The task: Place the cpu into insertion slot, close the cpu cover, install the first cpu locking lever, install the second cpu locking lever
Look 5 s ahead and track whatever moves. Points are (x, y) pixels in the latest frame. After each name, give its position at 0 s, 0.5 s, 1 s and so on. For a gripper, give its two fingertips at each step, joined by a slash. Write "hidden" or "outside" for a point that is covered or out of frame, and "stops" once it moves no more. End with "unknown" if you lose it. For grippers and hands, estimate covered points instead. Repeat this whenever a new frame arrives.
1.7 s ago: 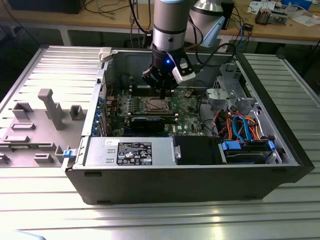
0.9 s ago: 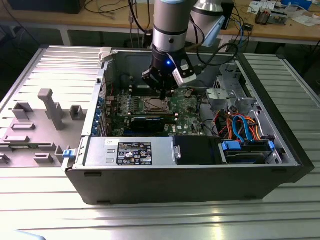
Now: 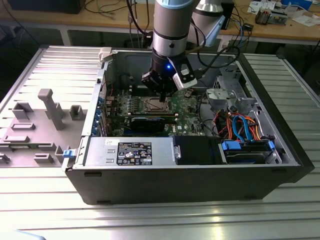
metal cpu locking lever: (163, 106) (163, 106) (163, 106) (163, 106) (163, 106) (163, 106) (162, 107) (160, 107) (159, 108) stops
gripper: (163, 100)/(162, 100) (163, 100)/(162, 100) (163, 100)/(162, 100) (163, 100)/(162, 100) (162, 100)/(162, 100) (161, 102)/(161, 102) (158, 103)/(158, 103) (156, 105)/(156, 105) (155, 106)/(155, 106) (151, 106)/(151, 106) (149, 108)/(149, 108)

